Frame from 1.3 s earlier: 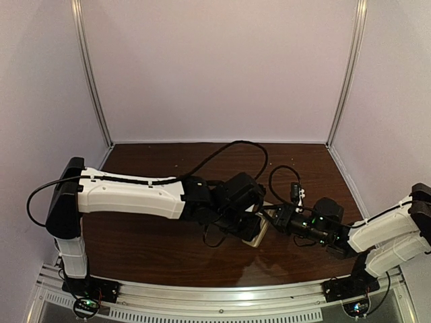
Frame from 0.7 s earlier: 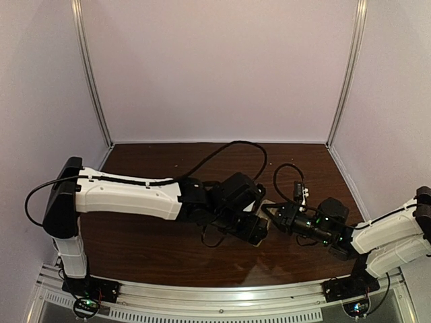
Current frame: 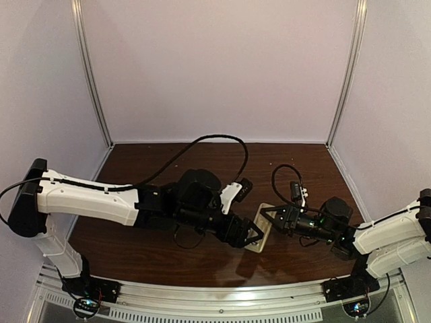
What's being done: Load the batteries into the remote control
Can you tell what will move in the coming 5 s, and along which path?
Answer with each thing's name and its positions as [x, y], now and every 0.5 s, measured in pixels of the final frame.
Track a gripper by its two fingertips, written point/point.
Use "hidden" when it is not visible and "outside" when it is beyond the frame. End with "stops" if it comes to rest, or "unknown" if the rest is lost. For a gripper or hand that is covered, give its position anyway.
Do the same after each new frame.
white remote control: [260, 228] [259, 228] [259, 227] [259, 227] [261, 228] [262, 227] [264, 216] [266, 213] [267, 213] [264, 207] [268, 194]
left gripper: [263, 236]/[257, 231] [260, 234]/[256, 229] [259, 238]/[255, 234] [257, 238]/[255, 234] [259, 240]/[256, 236] [260, 245]/[257, 239] [258, 241]/[253, 235] [270, 233]/[265, 226] [271, 231]/[269, 224] [267, 229]/[262, 219] [272, 220]/[262, 207]
right gripper: [261, 211]/[266, 216] [258, 211]/[265, 216] [258, 209]/[264, 214] [258, 209]/[264, 214] [259, 210]/[265, 215] [260, 210]/[266, 214] [263, 198]/[268, 203] [266, 197]/[271, 202] [267, 196]/[272, 201] [266, 186]/[271, 192] [271, 178]/[271, 179]

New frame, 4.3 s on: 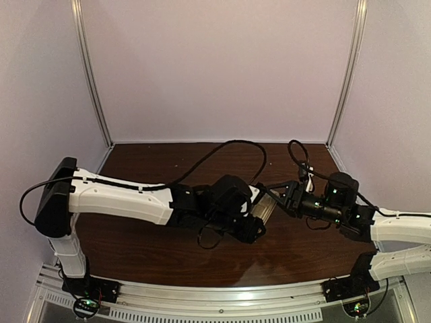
white remote control: [263, 211] [267, 199] [270, 186] [265, 188] [251, 209] [246, 227] [242, 235] [239, 234] stops
left gripper: [265, 231]/[261, 223] [270, 223]/[262, 211] [275, 214]/[263, 199] [261, 207]/[250, 193] [214, 184]/[208, 178] [186, 187]/[183, 183] [175, 200]/[173, 194] [175, 203]/[173, 198] [178, 203]/[175, 198] [182, 193]/[180, 188] [193, 188]/[190, 184]
right gripper: [265, 188]/[271, 196] [270, 181]/[271, 183] [274, 173]/[271, 170] [267, 174]/[264, 171] [243, 198]/[247, 193] [234, 219]/[243, 214] [229, 230]/[240, 224] [225, 230]/[235, 223] [221, 232]/[233, 222] [224, 217]/[238, 212] [249, 193]/[264, 202]

